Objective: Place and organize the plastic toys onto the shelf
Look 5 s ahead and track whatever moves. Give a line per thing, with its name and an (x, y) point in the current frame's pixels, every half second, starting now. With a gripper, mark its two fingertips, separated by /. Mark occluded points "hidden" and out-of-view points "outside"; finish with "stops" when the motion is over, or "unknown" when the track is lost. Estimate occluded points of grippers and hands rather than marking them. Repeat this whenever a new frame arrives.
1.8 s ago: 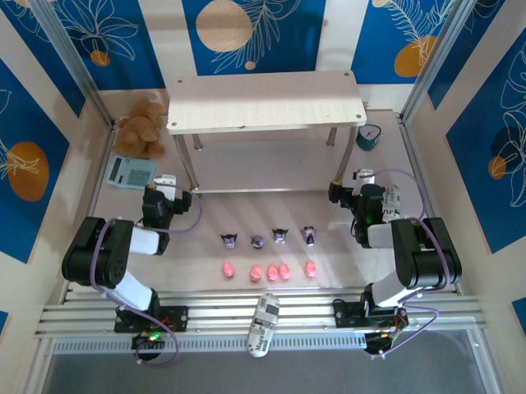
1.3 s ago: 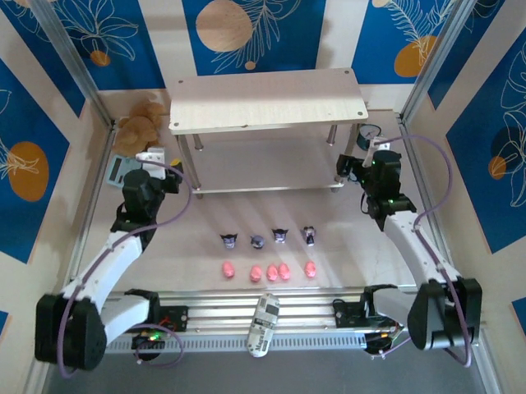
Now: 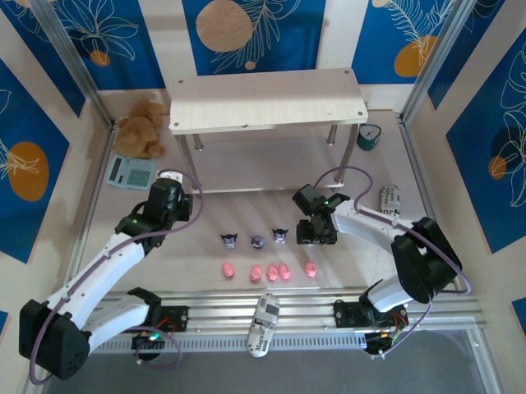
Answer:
robot's right gripper: (304, 239)/(322, 239) (303, 237)/(315, 237) (306, 234)/(315, 233) (308, 194)/(316, 193) (309, 185)/(317, 184) (313, 179)/(320, 178) (310, 171)/(318, 171) (310, 170)/(318, 170) (306, 171)/(321, 170) (307, 174)/(326, 173) (314, 172)/(322, 172)

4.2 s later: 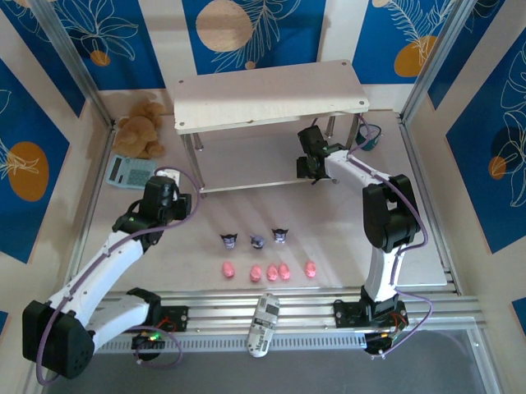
robot's left gripper: (168, 197)/(184, 198) (169, 198)/(185, 199) (170, 198)/(185, 199) (170, 198)/(185, 199) (170, 198)/(185, 199) (170, 204)/(185, 205) (190, 210)/(204, 213) (210, 228)/(225, 236) (218, 233)/(232, 241) (222, 225)/(236, 234) (223, 220)/(236, 234)
robot's right gripper: (305, 170)/(323, 170) (311, 170)/(328, 171) (315, 173)/(320, 174) (314, 178)/(318, 179) (313, 177)/(317, 177) (302, 200)/(317, 199) (292, 235)/(309, 231) (293, 230)/(310, 226) (301, 223)/(318, 220) (305, 222)/(322, 220) (316, 213)/(333, 212)

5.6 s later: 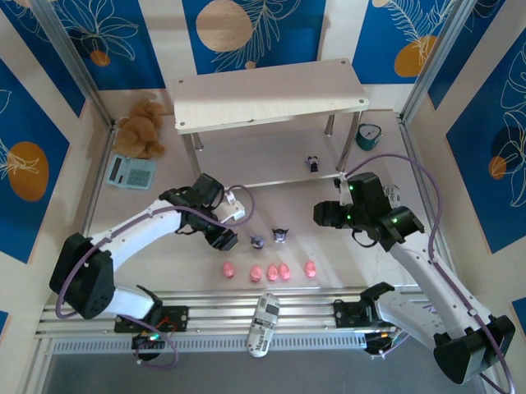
purple figurine with black ears: hidden hidden hidden (229, 240) (230, 239) (242, 205) (263, 179) (273, 172) (281, 169) (289, 166) (291, 167)
robot's left gripper: (223, 229)/(234, 243) (223, 230)/(233, 245) (224, 233)/(234, 247) (226, 237)/(232, 247) (228, 237)/(231, 242) (236, 205)/(240, 210) (261, 176)/(264, 181) (275, 172)/(278, 178) (286, 171)/(288, 176) (288, 167)/(290, 172) (290, 165)/(293, 172)
robot's right gripper: (317, 212)/(334, 211) (318, 211)/(335, 211) (320, 210)/(337, 210) (321, 211)/(338, 211) (322, 211)/(339, 212) (325, 210)/(342, 211) (332, 206)/(349, 209) stops

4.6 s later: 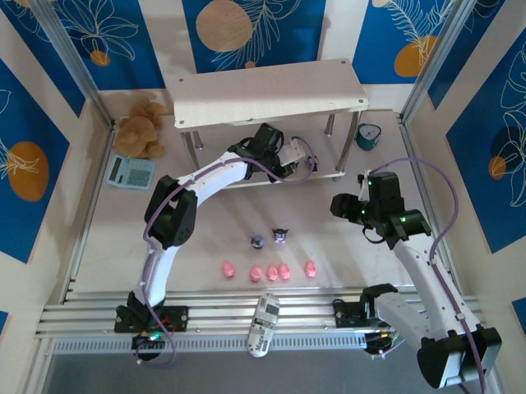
robot's left gripper: (289, 165)/(291, 171) (290, 164)/(293, 172) (289, 166)/(293, 174) (288, 166)/(293, 177) (288, 166)/(293, 176) (285, 158)/(292, 169) (284, 152)/(297, 161) (286, 153)/(301, 161) (287, 157)/(302, 164) (292, 159)/(299, 162) (282, 171)/(288, 174)

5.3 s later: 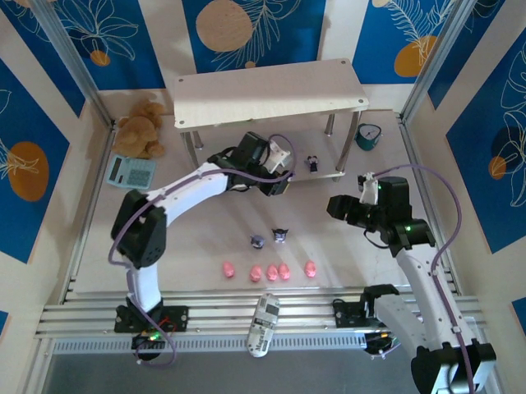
purple figurine with black ears: (288, 176) (293, 194) (298, 190) (300, 187) (301, 187) (300, 189) (298, 186) (295, 182) (298, 163) (287, 181) (288, 172)
robot's left gripper: (281, 182)/(286, 186) (286, 202)/(287, 207) (293, 199)/(291, 204) (297, 197)/(294, 201) (297, 198)/(294, 202) (297, 199)/(293, 203) (295, 197)/(291, 201) (299, 193)/(287, 204) (270, 170)/(278, 184) (240, 185)/(255, 197) (236, 190)/(252, 202)
robot's right gripper: (329, 204)/(343, 208) (310, 210)/(317, 208) (297, 211)/(304, 203) (295, 200)/(300, 190) (297, 192)/(300, 183) (298, 189)/(300, 179) (298, 190)/(298, 187) (300, 183)/(301, 181) (300, 165)/(303, 162) (288, 183)/(291, 180) (286, 173)/(289, 171)

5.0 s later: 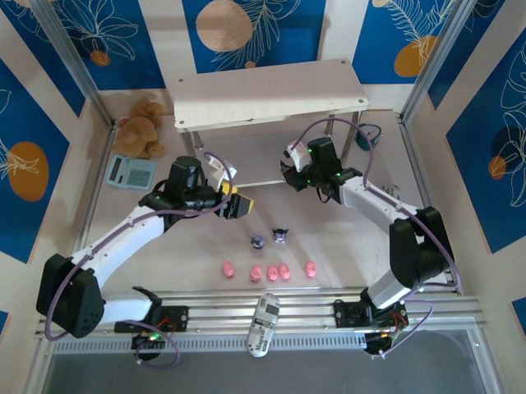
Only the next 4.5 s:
robot's left gripper: (237, 190)/(252, 202) (236, 183)/(253, 193) (228, 174)/(246, 182) stops

